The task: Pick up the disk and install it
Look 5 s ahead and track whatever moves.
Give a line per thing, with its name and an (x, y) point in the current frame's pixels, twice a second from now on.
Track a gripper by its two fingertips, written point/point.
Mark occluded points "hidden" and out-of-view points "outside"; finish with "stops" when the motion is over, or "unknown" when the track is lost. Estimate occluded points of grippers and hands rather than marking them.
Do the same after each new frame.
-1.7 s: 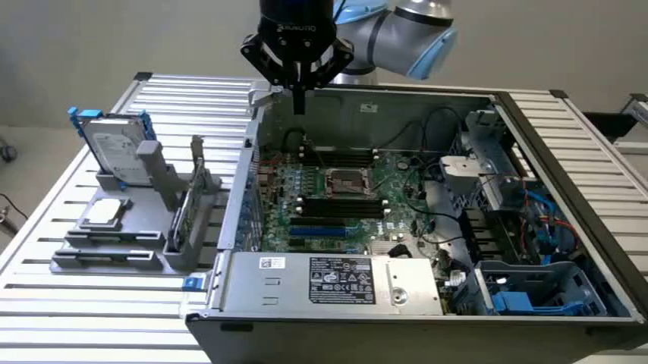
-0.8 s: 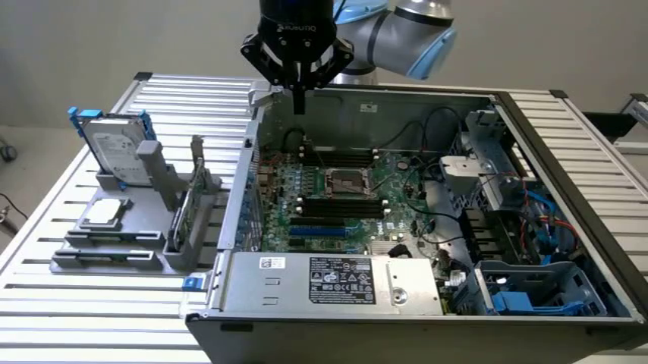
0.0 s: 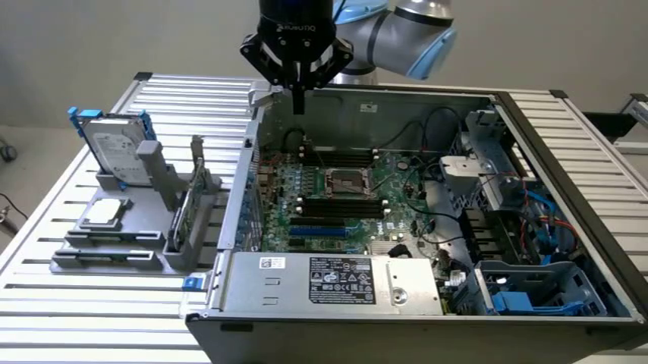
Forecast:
gripper: (300, 113)/(299, 113) (295, 111)/(295, 111) (288, 107)/(288, 107) (279, 101)/(278, 101) (267, 96)/(267, 96) (255, 93)/(254, 93) (242, 89)/(241, 89) (228, 85)/(228, 85) (214, 82)/(213, 82) (198, 80)/(197, 80) (182, 79)/(182, 79)

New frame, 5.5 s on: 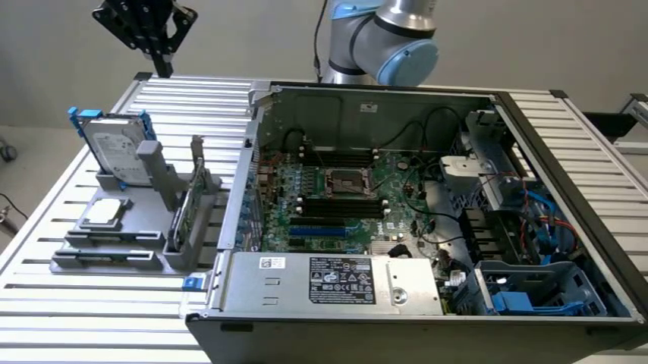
gripper: (166, 77)/(166, 77) (150, 77)/(150, 77) (134, 76)/(133, 76) (117, 76)/(117, 76) (102, 77)/(101, 77) (88, 77)/(87, 77) (87, 75)/(86, 75) (86, 75)/(86, 75) (84, 76)/(84, 76) (83, 81)/(83, 81) (83, 82)/(82, 82)

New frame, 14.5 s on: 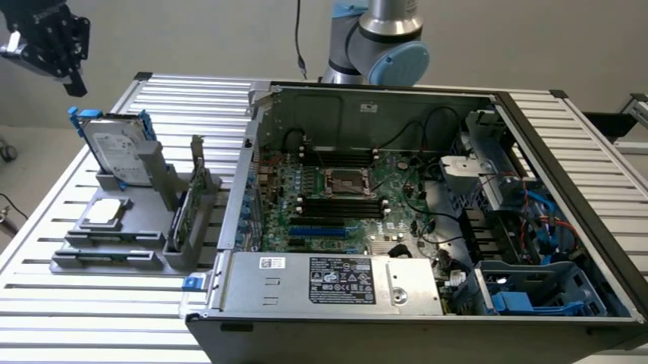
gripper: (81, 97)/(81, 97) (83, 98)/(83, 99) (85, 99)/(85, 100) (85, 100)/(85, 101) (85, 101)/(84, 103) (88, 99)/(80, 109) (90, 97)/(78, 114) (92, 102)/(81, 119) (95, 107)/(84, 123) (98, 110)/(87, 127) (100, 112)/(89, 129)

